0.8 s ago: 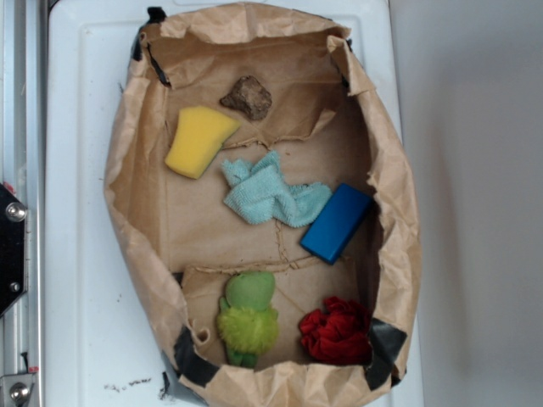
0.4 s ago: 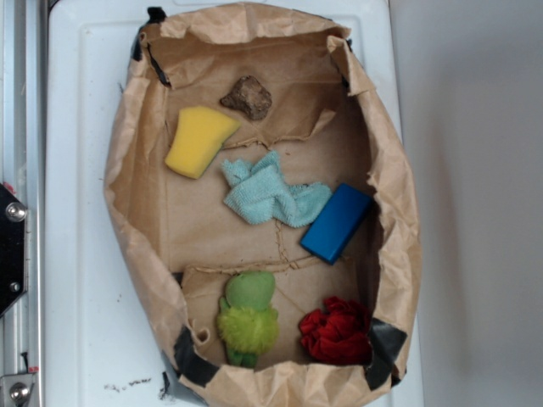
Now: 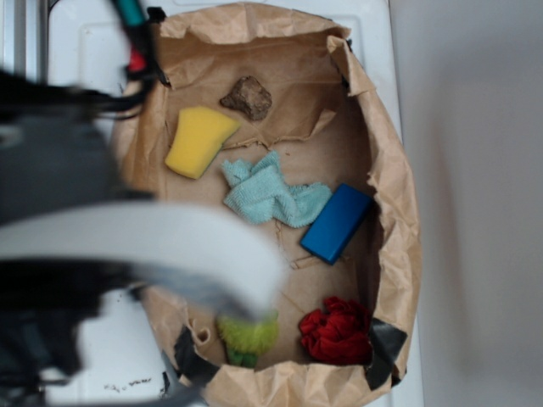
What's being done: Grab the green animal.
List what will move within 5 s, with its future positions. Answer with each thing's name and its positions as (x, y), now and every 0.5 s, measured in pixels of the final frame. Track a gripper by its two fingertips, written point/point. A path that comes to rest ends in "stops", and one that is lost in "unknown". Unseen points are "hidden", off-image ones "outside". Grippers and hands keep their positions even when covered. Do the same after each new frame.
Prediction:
green plush animal: (248, 319) (248, 319) (248, 319) (248, 319) (248, 319) (248, 319) (248, 319) (248, 319) (249, 320) (256, 319) (260, 319)
black robot gripper: outside outside (248, 239)/(330, 205) (226, 238)/(306, 213) (204, 237)/(282, 220) (194, 273)/(273, 261) (203, 301)/(278, 295) (216, 301)/(288, 296) (222, 303)/(286, 297) (237, 305)/(278, 299) (244, 305)/(275, 299)

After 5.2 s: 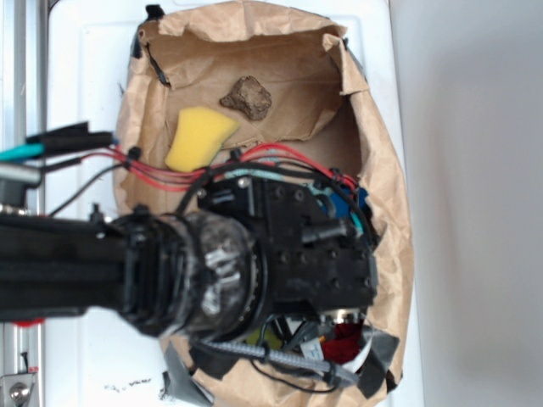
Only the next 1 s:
green plush animal: (260, 320) (277, 272) (300, 239)
black robot gripper: (245, 305)/(275, 299) (257, 258)/(294, 246) (272, 231)/(315, 209)

